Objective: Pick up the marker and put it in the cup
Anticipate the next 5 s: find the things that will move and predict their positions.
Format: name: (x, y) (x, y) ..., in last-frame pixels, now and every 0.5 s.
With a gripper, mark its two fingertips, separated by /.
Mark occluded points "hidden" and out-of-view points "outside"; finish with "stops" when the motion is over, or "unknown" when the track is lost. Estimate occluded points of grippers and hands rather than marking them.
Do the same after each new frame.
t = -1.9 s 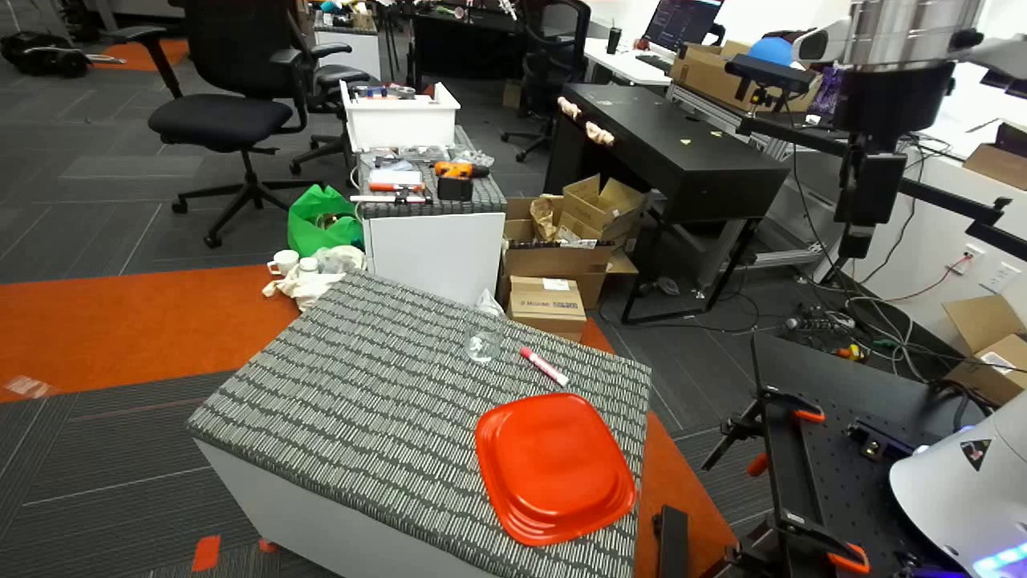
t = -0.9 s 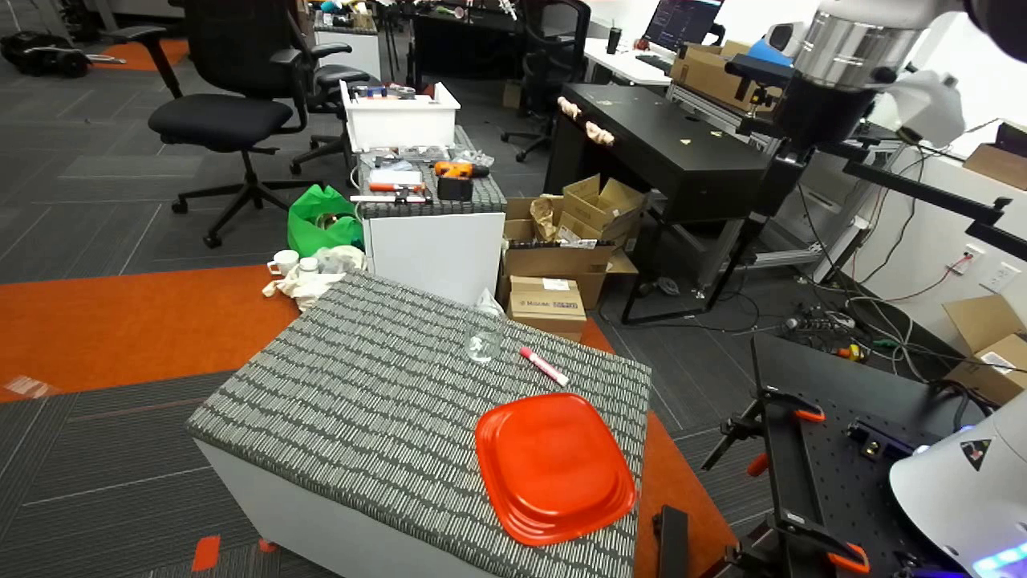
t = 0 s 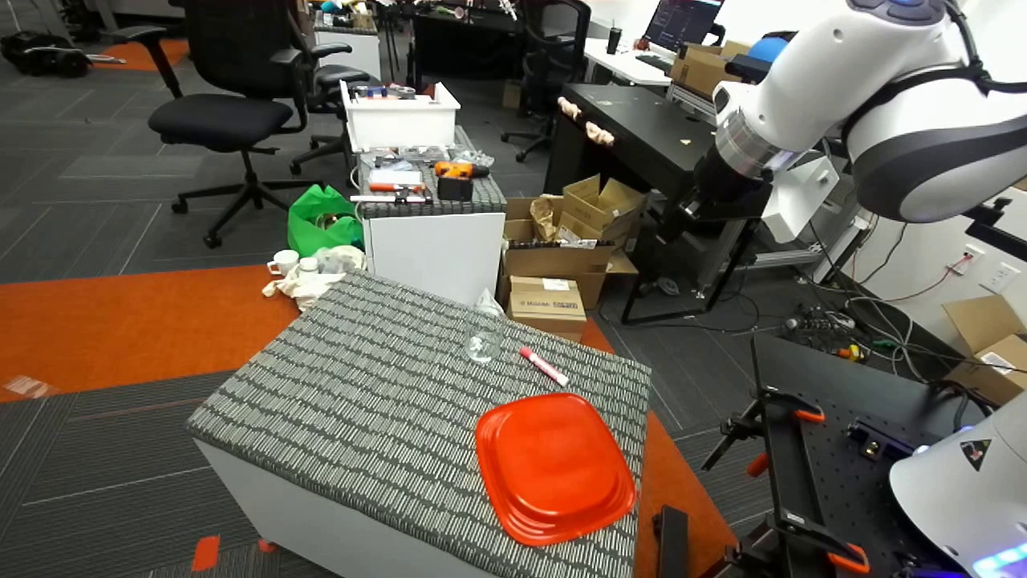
gripper: (686, 212)/(657, 242) (679, 223)/(649, 251) (674, 242)/(646, 271) (648, 253)/(620, 285) (621, 261)/(589, 287) (606, 289)/(575, 315) (584, 308)/(556, 334) (566, 328)/(537, 354) (558, 347)/(529, 372) (556, 356)/(525, 380) (543, 364)/(523, 378)

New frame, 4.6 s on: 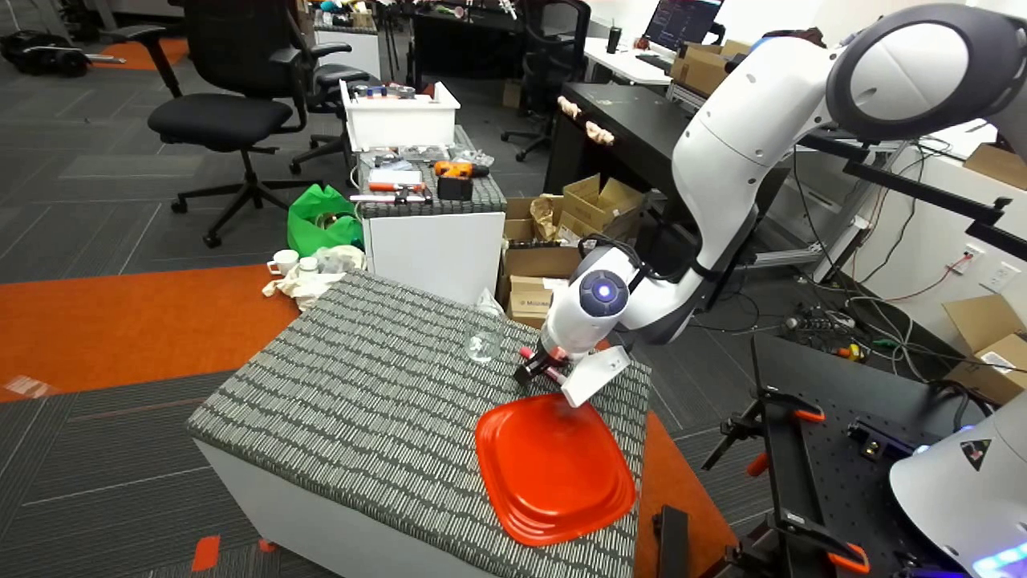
pink marker: (544, 366) (539, 371) (546, 365) (553, 359) (562, 344) (561, 317) (558, 297) hidden hidden hidden hidden
gripper: (555, 357)/(524, 380) (540, 366)/(523, 377) (534, 368)/(527, 372) (547, 360)/(540, 364) (558, 342)/(551, 346) (561, 311)/(553, 315) (558, 288)/(549, 292) (553, 272)/(544, 276) (549, 267)/(540, 270) (529, 273)/(520, 275) (517, 274)/(508, 275)

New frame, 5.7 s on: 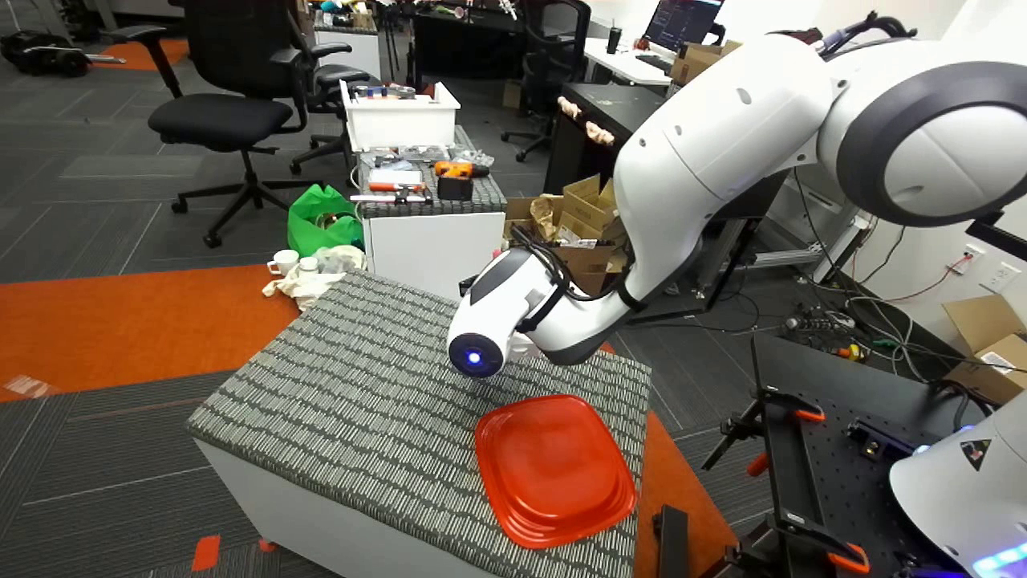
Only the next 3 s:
pink marker: (493, 279) (485, 287) hidden hidden (480, 329) stops
gripper: (503, 274)/(494, 275) (493, 282)/(484, 282) (498, 282)/(468, 284) (513, 270)/(471, 272) (538, 249)/(494, 252) (563, 225)/(517, 233) (568, 217)/(522, 227)

